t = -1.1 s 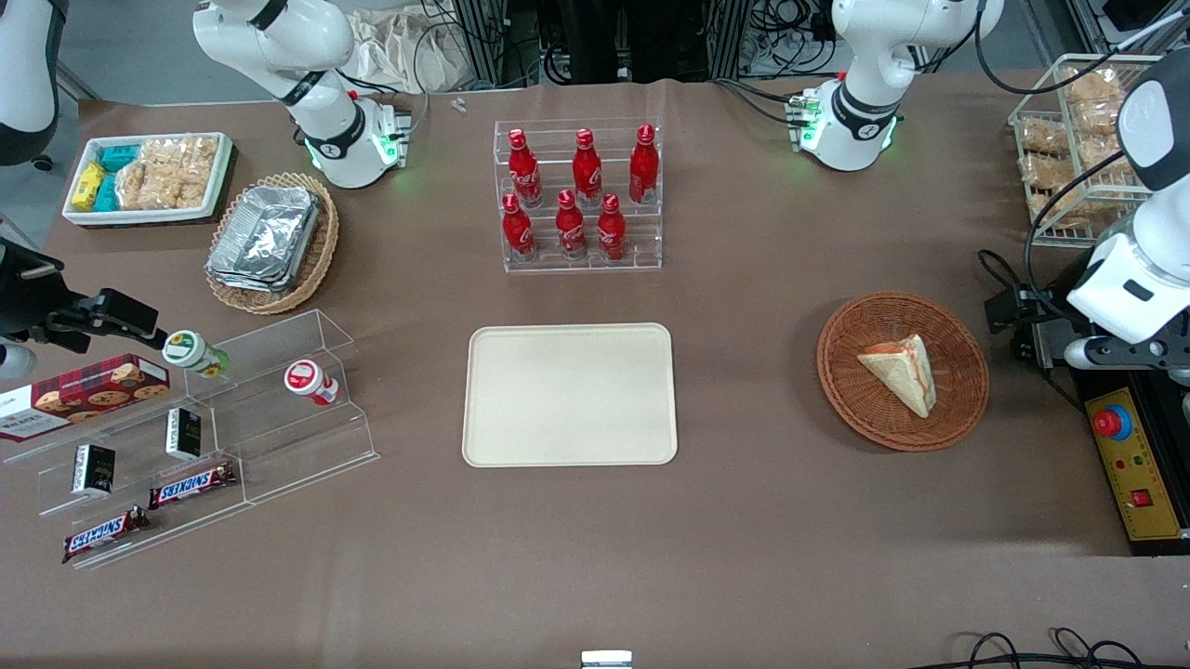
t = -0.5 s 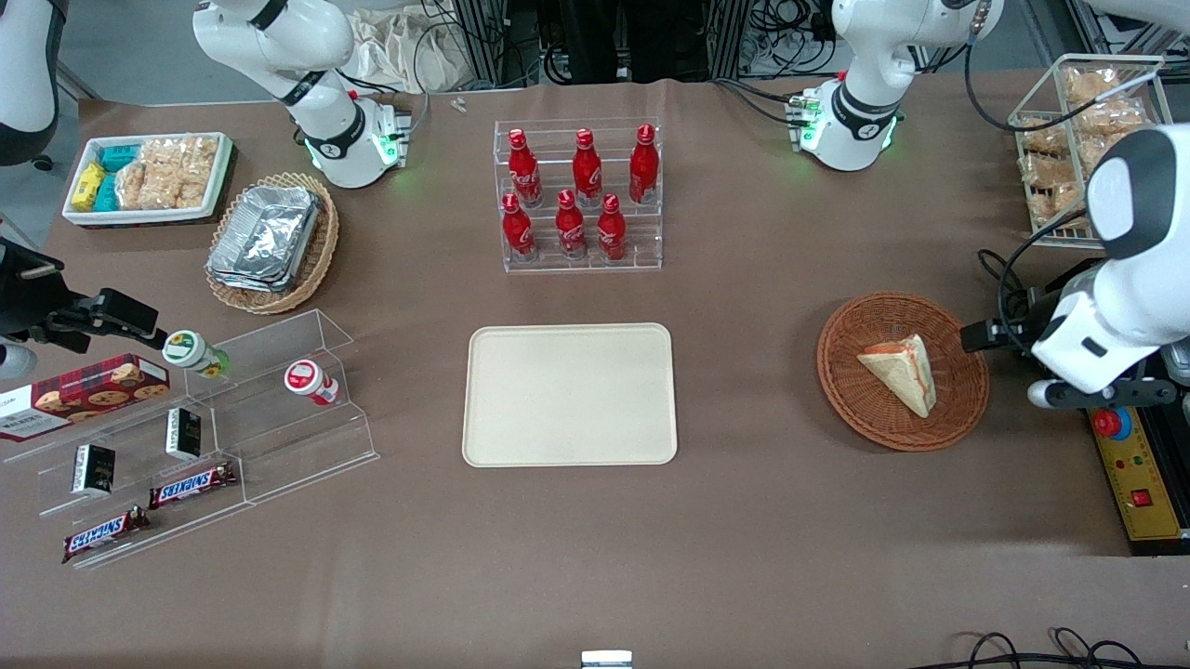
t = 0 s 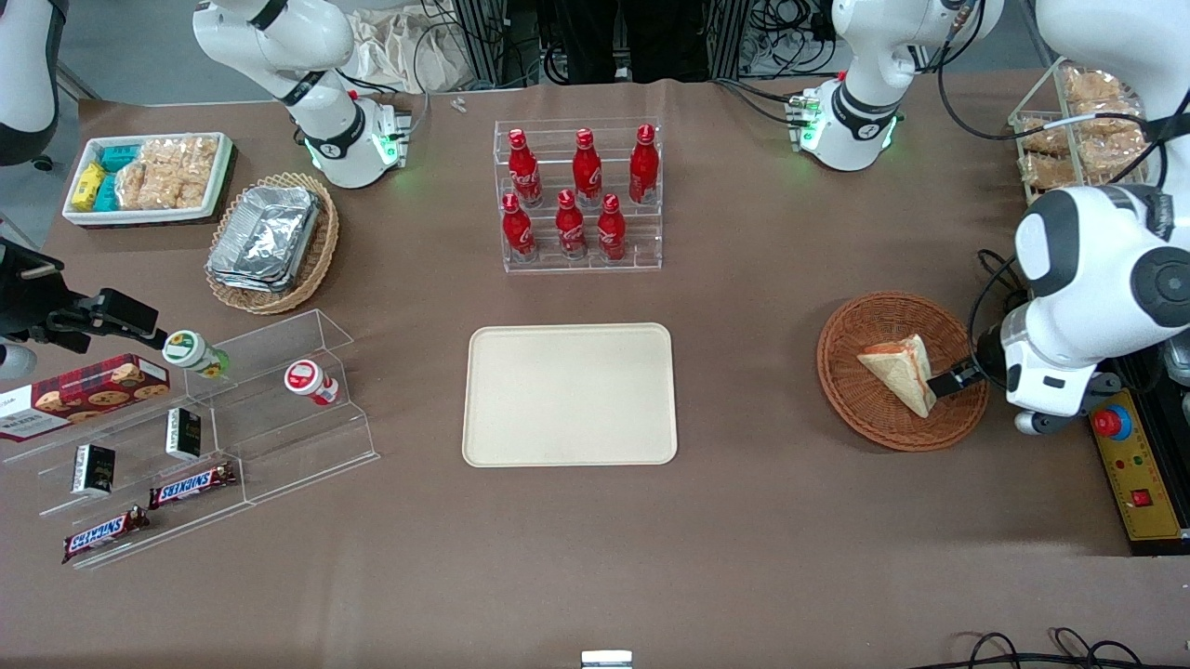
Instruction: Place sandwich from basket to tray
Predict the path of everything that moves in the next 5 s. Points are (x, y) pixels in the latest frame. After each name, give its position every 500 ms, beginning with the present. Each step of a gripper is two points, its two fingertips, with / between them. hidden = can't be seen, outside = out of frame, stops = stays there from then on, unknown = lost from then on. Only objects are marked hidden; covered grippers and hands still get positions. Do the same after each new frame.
triangular sandwich: (902, 372) (902, 372) (902, 372) (911, 371) (895, 374) (821, 386) (748, 399) (699, 404) (675, 400) (656, 397) (654, 396)
gripper: (935, 388)/(982, 359) (907, 378)/(945, 347) (897, 372)/(934, 341) (901, 370)/(922, 352) (940, 363)/(952, 353) (929, 362)/(946, 351) (763, 377)/(774, 373) (672, 385)/(681, 382) (659, 382)/(668, 381) stops

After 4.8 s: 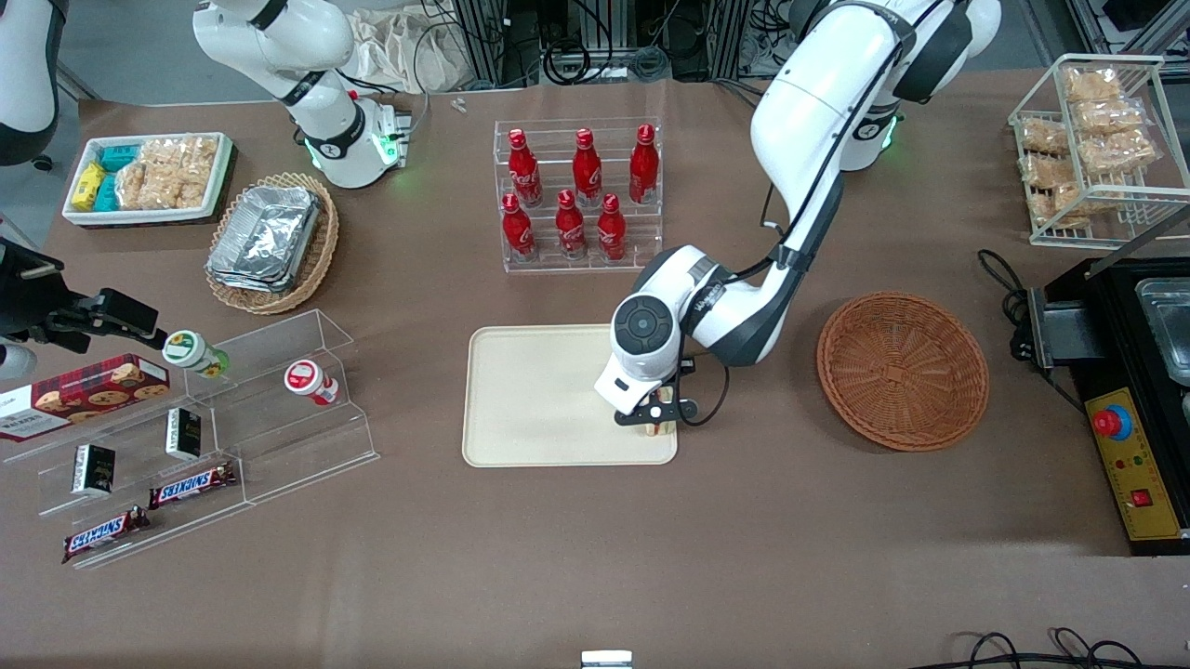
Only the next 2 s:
gripper: (653, 382)/(661, 381) (645, 384)/(669, 381) (628, 394)/(679, 387) (686, 404)/(744, 389) (802, 390)/(865, 365)

